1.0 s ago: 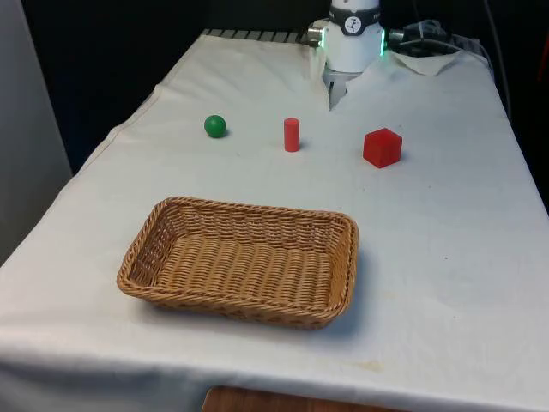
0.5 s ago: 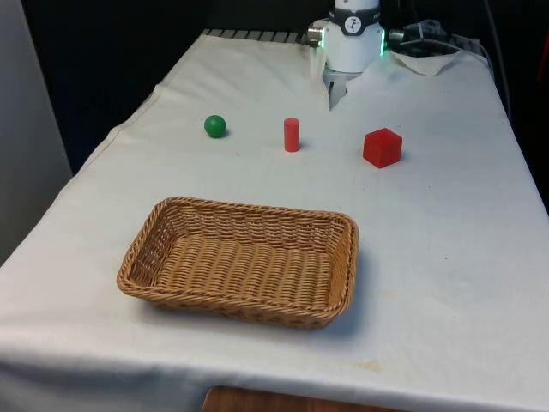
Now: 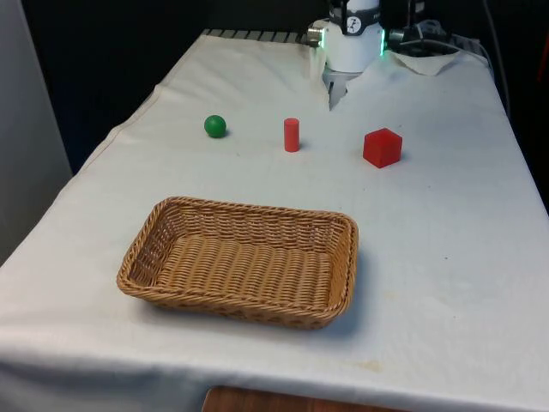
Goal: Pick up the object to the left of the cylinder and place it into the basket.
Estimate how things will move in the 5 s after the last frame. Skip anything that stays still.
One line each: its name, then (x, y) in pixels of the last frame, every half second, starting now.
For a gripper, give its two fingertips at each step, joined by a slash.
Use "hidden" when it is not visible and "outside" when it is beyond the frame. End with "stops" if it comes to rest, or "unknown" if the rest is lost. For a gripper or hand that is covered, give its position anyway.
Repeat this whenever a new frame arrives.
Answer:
red cube: (383, 148) (383, 148) (383, 148) (383, 148) (383, 148) (383, 148) (381, 148) (377, 146) (375, 141) (373, 136) (362, 145)
black two-finger gripper: (344, 34)/(409, 30) (363, 58)/(424, 56) (362, 80)/(421, 78) (362, 101)/(418, 100) (358, 120)/(411, 119) (354, 136)/(404, 135) (356, 145)/(398, 144) (361, 146)/(392, 143) (358, 140)/(391, 138) (356, 135)/(390, 132) (343, 144)/(379, 143)

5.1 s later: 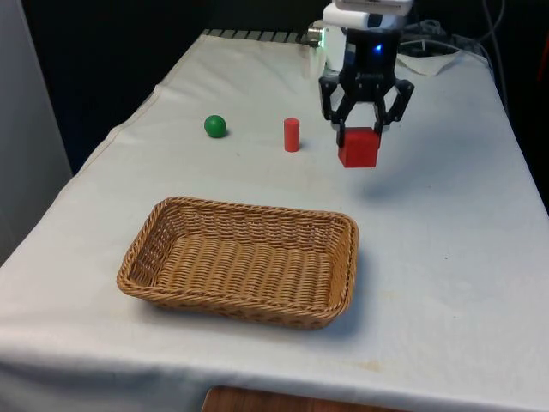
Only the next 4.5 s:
red cube: (359, 148) (347, 133) (331, 139) (308, 163) (281, 195) (265, 218) (248, 241) (240, 256) stops
black two-finger gripper: (341, 147)/(377, 146) (327, 132)/(366, 133) (310, 137)/(353, 140) (287, 160)/(330, 165) (259, 191)/(303, 197) (243, 214)/(286, 221) (226, 236)/(269, 245) (212, 240)/(271, 252) (207, 232)/(276, 246) (205, 206)/(278, 220)

